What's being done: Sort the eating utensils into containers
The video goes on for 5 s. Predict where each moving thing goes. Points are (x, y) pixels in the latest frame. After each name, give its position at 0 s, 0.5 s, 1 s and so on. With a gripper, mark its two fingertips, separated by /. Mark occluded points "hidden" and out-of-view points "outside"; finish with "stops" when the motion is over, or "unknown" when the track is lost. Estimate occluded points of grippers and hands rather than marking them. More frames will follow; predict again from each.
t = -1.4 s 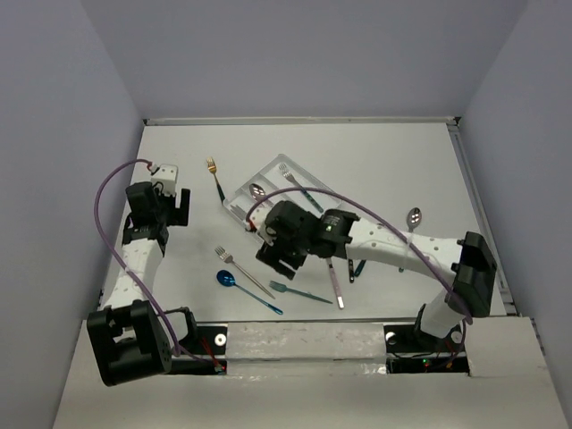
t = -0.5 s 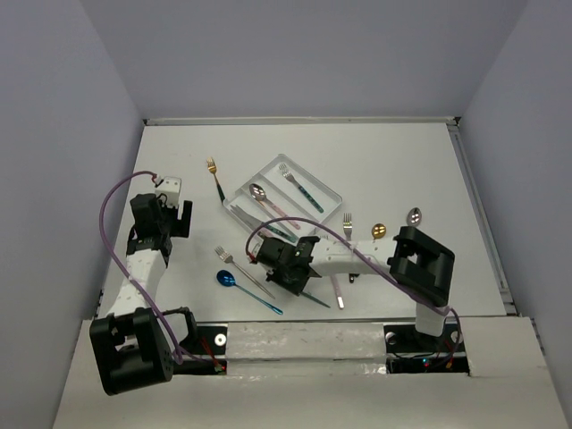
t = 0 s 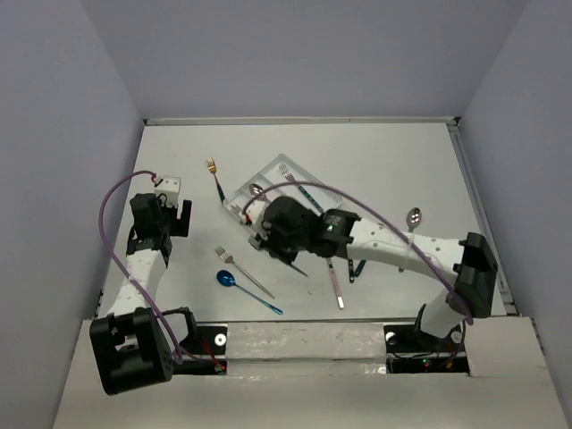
teal plastic fork: (278, 257) (286, 232) (293, 206) (296, 193) stops
pink-handled fork: (333, 271) (333, 271) (333, 271) (333, 271) (333, 271) (331, 265) (319, 229) (307, 193) (303, 183) (307, 186) (309, 186)
right gripper: (282, 263)/(283, 257) (287, 235)/(291, 230) (292, 207)/(298, 202) (307, 229)/(322, 222) (324, 273)/(346, 265) (328, 266)/(335, 262) (316, 230)/(322, 226) (305, 195)/(310, 191) (297, 191)/(313, 184) (314, 208)/(335, 199) (332, 233)/(355, 225)

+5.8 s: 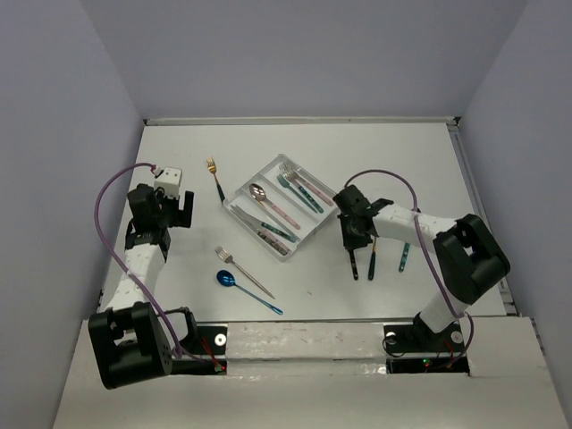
black-handled silver fork: (350, 246) (340, 169) (298, 174) (301, 184) (307, 187) stops
gold fork with dark handle: (215, 180) (215, 180) (215, 180) (215, 180) (215, 180) (215, 181) (214, 183) (210, 182) (204, 162) (198, 143) (205, 140)
left gripper: (189, 191)/(157, 189) (190, 191)/(157, 189) (192, 189)/(160, 187) (204, 163)/(174, 161) (217, 161)/(190, 161) (224, 181)/(205, 181) (217, 184)/(210, 184) (213, 183)/(206, 182) (208, 165)/(202, 166) (202, 147)/(198, 149) (208, 145)/(204, 147)
right gripper: (348, 248)/(355, 247) (338, 179)/(346, 178) (301, 182)/(307, 178) (300, 193)/(311, 185) (301, 198)/(319, 187) (304, 202)/(323, 190) (305, 204)/(323, 192) (302, 204)/(320, 192) (254, 183)/(275, 182) (207, 161)/(229, 172) (204, 167)/(223, 176)

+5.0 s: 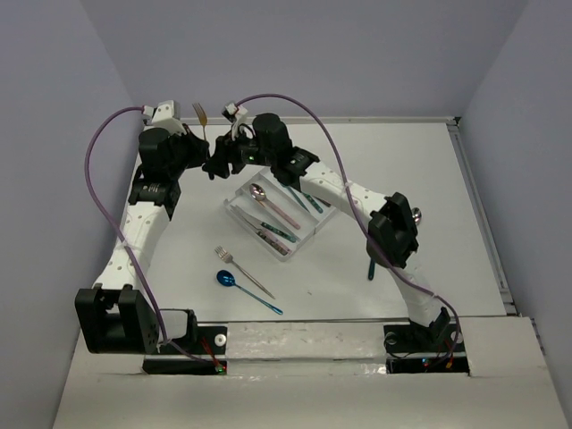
gold fork with dark handle: (205, 140) (209, 144) (260, 160) (298, 177) (299, 191) stops
gold spoon with dark handle: (374, 249) (374, 249) (374, 249) (374, 249) (374, 249) (374, 249) (374, 249) (378, 251) (380, 250) (334, 226) (266, 191)
left gripper: (208, 145)/(204, 147) (209, 146)/(203, 149) (196, 158)/(182, 147) (188, 166)/(167, 145) (190, 166)/(168, 145) (192, 166)/(169, 145) (194, 166)/(170, 146) (194, 166)/(170, 147) (190, 166)/(166, 147) (183, 173)/(155, 164) (176, 184)/(143, 188)
right gripper: (204, 167)/(223, 176) (214, 169)/(222, 171) (268, 181)/(275, 179) (309, 194)/(316, 190) (311, 208)/(322, 202) (330, 198)/(352, 194) (362, 213)/(393, 212) (371, 250)/(391, 252) (374, 257)/(384, 258) (333, 235)/(341, 233) (273, 203)/(279, 198)

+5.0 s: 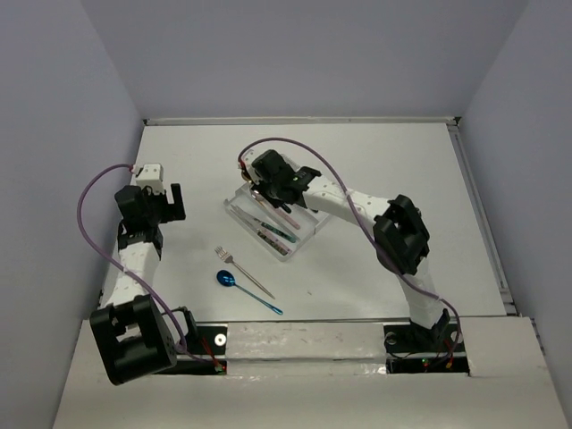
gold spoon with dark handle: (265, 191) (273, 201) (281, 207) stops
green-handled silver spoon: (409, 238) (409, 238) (409, 238) (409, 238) (406, 234) (399, 226) (349, 206) (281, 202) (287, 203) stops
right gripper: (273, 203)/(279, 198) (280, 212)/(286, 206) (292, 214)/(306, 205) (342, 217)/(373, 217) (390, 226)/(424, 235) (392, 223)/(407, 226) (346, 207)/(353, 206) (278, 206)/(286, 200) (273, 216)/(281, 202) (247, 263)/(216, 239) (244, 275)/(227, 257)

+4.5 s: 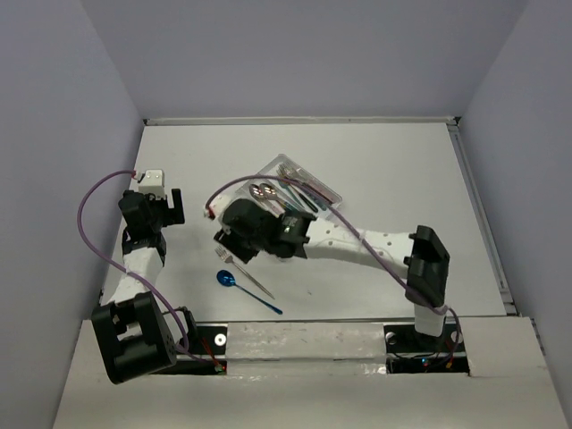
metallic blue spoon: (247, 290) (247, 290) (247, 290) (250, 277) (261, 238) (275, 219) (271, 218) (274, 205) stops
right gripper: (248, 262)/(215, 238) (245, 274)/(226, 256) (242, 286)/(238, 275) (245, 282)/(250, 275) (262, 246)/(267, 240) (276, 226)/(282, 221) (270, 223)/(275, 218) (271, 209)/(278, 203) (267, 217)/(280, 206) (249, 258)/(260, 247) (244, 272)/(249, 266)

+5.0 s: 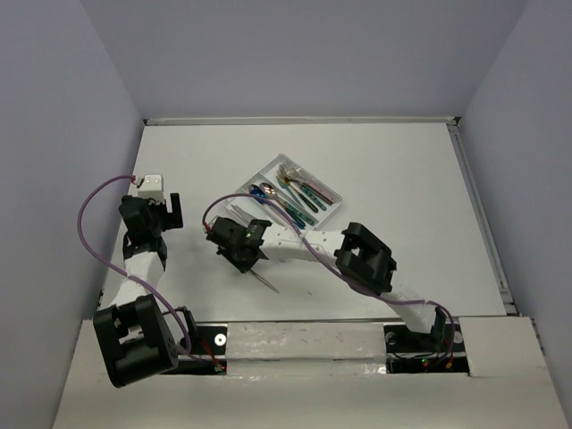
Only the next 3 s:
all-silver fork: (247, 268) (240, 239) (258, 203) (299, 176) (292, 190) stops
right gripper: (244, 272)/(249, 266) (243, 247)/(248, 241) (262, 212)/(268, 207) (300, 181)/(307, 175) (298, 187)/(299, 173) (355, 183)/(357, 175) (426, 186)/(457, 205)

